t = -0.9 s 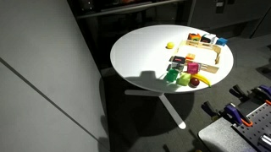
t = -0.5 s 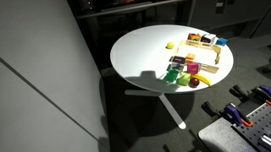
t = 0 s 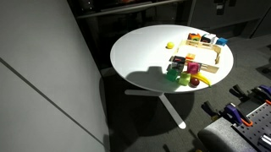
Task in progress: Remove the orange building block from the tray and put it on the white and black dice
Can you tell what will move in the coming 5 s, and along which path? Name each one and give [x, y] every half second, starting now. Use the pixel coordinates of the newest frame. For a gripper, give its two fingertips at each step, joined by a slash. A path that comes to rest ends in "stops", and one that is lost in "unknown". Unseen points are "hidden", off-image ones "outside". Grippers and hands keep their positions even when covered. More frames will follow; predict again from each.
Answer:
black robot gripper: [219, 14]/[232, 6] [211, 18]/[225, 10] [208, 23]/[224, 16] [206, 27]/[223, 21] [207, 29]/[225, 24] [204, 38]/[221, 34] [197, 44]/[214, 42] [190, 48]/[206, 47] [184, 51]/[199, 50] [181, 54]/[195, 53] [181, 54]/[195, 54]

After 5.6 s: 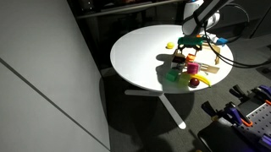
orange building block: [190, 59] [191, 59] [190, 59] [191, 60] [192, 58] [189, 53] [183, 52] [180, 53] [180, 56] stops
black robot gripper: [181, 54]/[195, 56] [183, 56]/[197, 57] [184, 57]/[199, 58] [187, 57]/[198, 58] [188, 55]/[198, 56] [185, 49]/[195, 51] [179, 47]/[189, 49] [176, 50]/[187, 51] [175, 52]/[189, 52] [177, 50]/[193, 49] [185, 49]/[202, 46]

